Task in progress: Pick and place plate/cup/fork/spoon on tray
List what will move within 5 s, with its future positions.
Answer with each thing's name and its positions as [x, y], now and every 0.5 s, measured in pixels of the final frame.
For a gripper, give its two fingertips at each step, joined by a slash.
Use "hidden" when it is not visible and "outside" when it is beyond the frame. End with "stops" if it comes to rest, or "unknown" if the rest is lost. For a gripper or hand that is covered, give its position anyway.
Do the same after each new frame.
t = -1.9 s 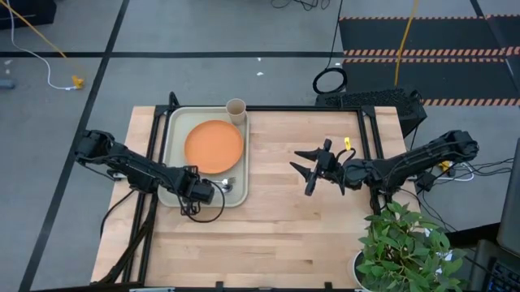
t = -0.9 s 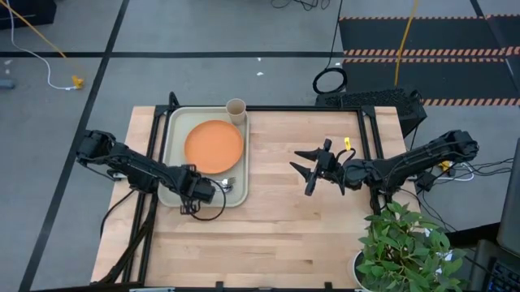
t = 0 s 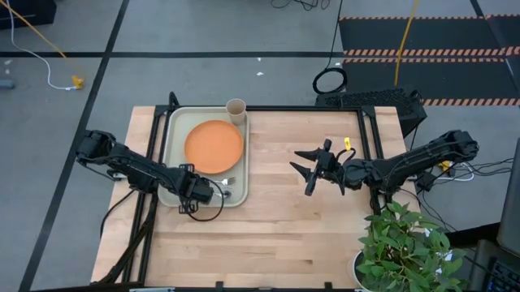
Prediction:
robot's left gripper: [190, 188]/[190, 192] [190, 188]/[190, 192] [191, 188]/[191, 191] [206, 184]/[206, 188] [227, 160]/[227, 163] [223, 162]/[223, 162] [222, 171]/[222, 171] [220, 175]/[220, 175] [219, 178]/[219, 178] stops
robot's right gripper: [291, 162]/[295, 153] [291, 162]/[295, 153] [291, 162]/[295, 153] [290, 165]/[293, 155] [294, 160]/[294, 159] [296, 170]/[296, 170] [306, 176]/[306, 176] [319, 175]/[319, 175] [325, 175]/[325, 175] [326, 178]/[326, 178] [323, 171]/[323, 171]

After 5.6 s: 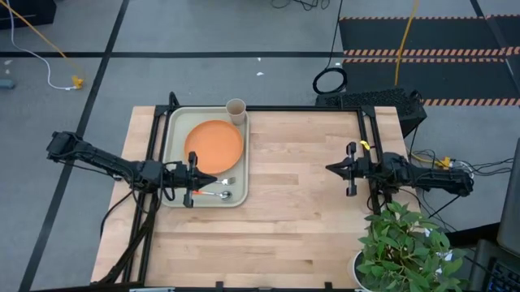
robot's left gripper: [217, 180]/[217, 180] [218, 180]/[218, 181] [217, 180]/[217, 181] [213, 178]/[213, 178] [205, 174]/[205, 175] stops

